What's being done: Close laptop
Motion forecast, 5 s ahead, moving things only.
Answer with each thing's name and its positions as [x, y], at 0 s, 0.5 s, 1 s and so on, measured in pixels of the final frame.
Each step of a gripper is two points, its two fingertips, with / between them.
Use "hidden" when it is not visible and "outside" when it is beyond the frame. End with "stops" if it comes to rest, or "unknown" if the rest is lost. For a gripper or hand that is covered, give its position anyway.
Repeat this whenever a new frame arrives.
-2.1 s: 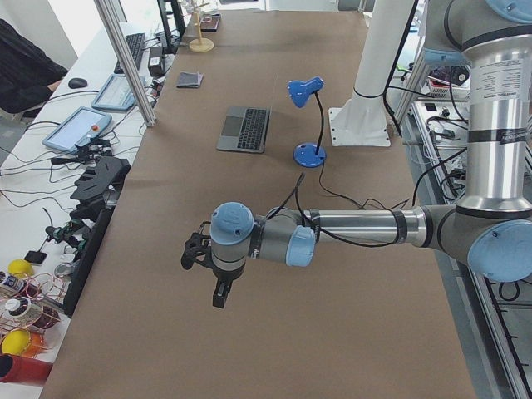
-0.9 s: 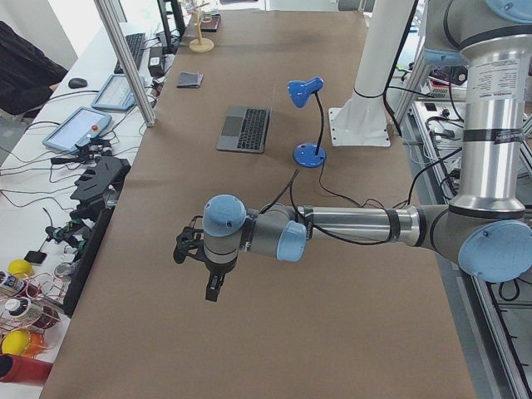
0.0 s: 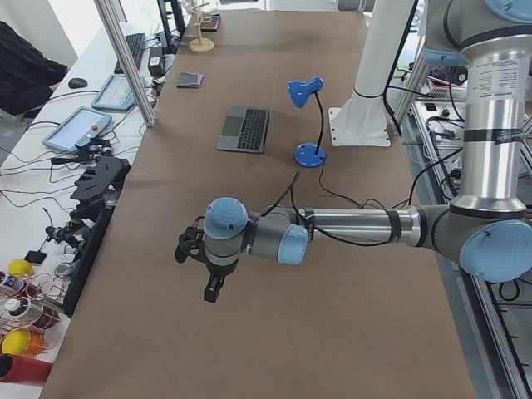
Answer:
left gripper: [209, 303]/[210, 301] [205, 292]/[206, 291] [200, 282]/[201, 280] [205, 258]/[206, 256] [221, 215]/[222, 213] [238, 176]/[239, 174] [257, 164]/[258, 162] [264, 154]/[265, 152] [271, 145]/[272, 143] [277, 135]/[278, 133] [270, 126]/[271, 125]
right gripper: outside outside outside outside outside [269, 47]/[269, 45] [289, 59]/[289, 57] [290, 67]/[290, 65] [290, 75]/[290, 74] [289, 82]/[289, 80] [278, 80]/[278, 79]

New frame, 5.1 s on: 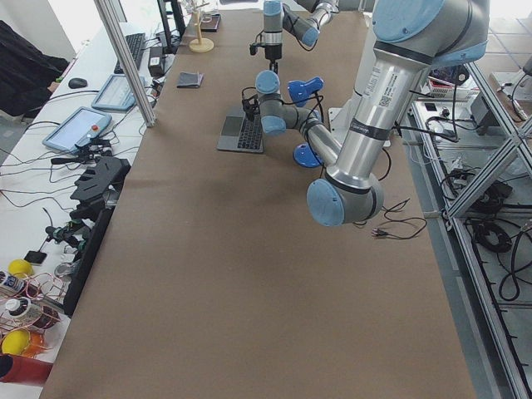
left gripper: [269, 124]/[269, 122] [258, 126]/[259, 125] [248, 129]/[249, 127] [239, 132]/[240, 130] [237, 136]/[238, 134] [233, 138]/[233, 137] [228, 140]/[228, 138] [223, 141]/[224, 139] [221, 184]/[222, 183] [220, 234]/[221, 233] [219, 284]/[220, 283]
right gripper: [274, 80]/[274, 78] [263, 87]/[263, 85] [252, 94]/[252, 92] [241, 101]/[241, 99] [239, 110]/[239, 109] [235, 104]/[235, 102] [232, 92]/[232, 90] [228, 79]/[228, 77] outside outside outside

